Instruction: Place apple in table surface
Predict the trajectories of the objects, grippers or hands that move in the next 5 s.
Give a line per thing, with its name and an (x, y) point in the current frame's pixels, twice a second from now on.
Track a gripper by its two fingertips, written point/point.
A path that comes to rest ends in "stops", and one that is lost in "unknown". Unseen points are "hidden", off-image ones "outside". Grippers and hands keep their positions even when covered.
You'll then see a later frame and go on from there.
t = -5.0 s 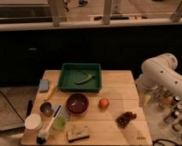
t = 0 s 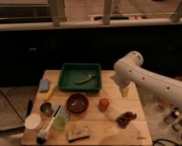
robot's right gripper: (125, 98)/(112, 81) (123, 97)/(111, 81) (122, 96)/(109, 81) (121, 96)/(107, 81) (120, 95)/(105, 82) (119, 96)/(104, 83) (118, 96)/(102, 84) (117, 96)/(101, 85) (117, 96)/(100, 85) (116, 96)/(99, 86) (114, 97)/(98, 87)

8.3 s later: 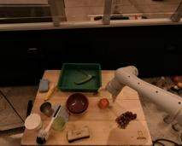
red apple: (104, 103) (104, 103) (104, 104) (104, 104) (105, 114) (106, 126) (103, 127) (101, 127) (98, 127) (96, 128) (93, 128)
robot's right gripper: (114, 103)/(100, 93) (114, 104)/(101, 95) (114, 104)/(104, 98) (113, 105)/(106, 100) (112, 104)/(110, 104) (115, 105)/(112, 103) (116, 106)/(110, 102) (115, 105)/(114, 104) (117, 105)/(115, 104) stops

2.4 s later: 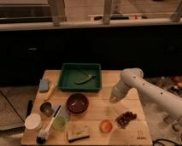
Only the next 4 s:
red apple: (106, 126) (104, 126) (101, 127) (99, 127) (96, 128) (93, 128) stops
robot's right gripper: (114, 105)/(111, 103) (116, 106)/(110, 103) (115, 105)/(114, 104) (116, 105)/(115, 104) (117, 104)/(115, 104) (117, 104)/(115, 104) (120, 109)/(111, 104) (119, 114)/(100, 105) (111, 120)/(91, 112)

